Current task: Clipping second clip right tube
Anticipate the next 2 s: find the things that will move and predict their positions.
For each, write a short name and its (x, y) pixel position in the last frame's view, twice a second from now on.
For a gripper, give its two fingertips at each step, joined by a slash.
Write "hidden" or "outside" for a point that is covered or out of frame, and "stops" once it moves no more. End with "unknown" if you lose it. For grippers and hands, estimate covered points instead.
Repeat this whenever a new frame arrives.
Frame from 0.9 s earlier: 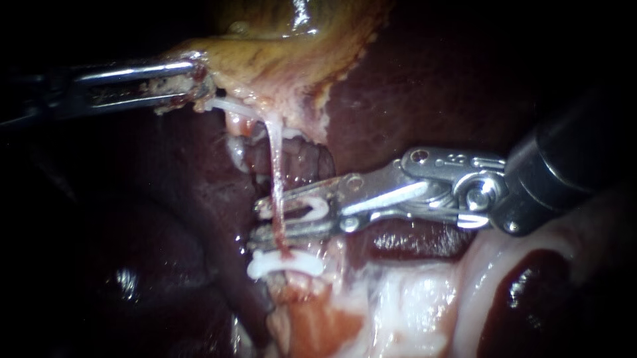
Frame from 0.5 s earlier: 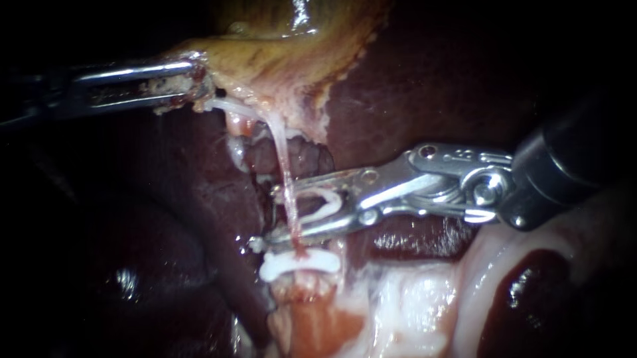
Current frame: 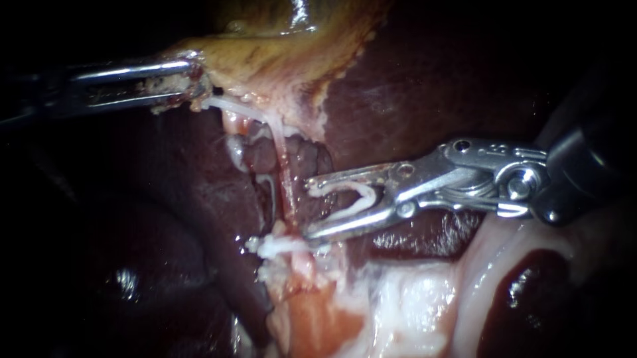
open white surgical clip: (342, 204) (327, 208) (287, 230) (281, 245) (281, 266)
closed white surgical clip: (282, 246) (276, 245) (273, 244) (274, 250) (279, 266)
right gripper: (308, 186)/(302, 237) (295, 189)/(287, 238) (257, 211)/(248, 263) (246, 227)/(242, 279) (239, 246)/(238, 303)

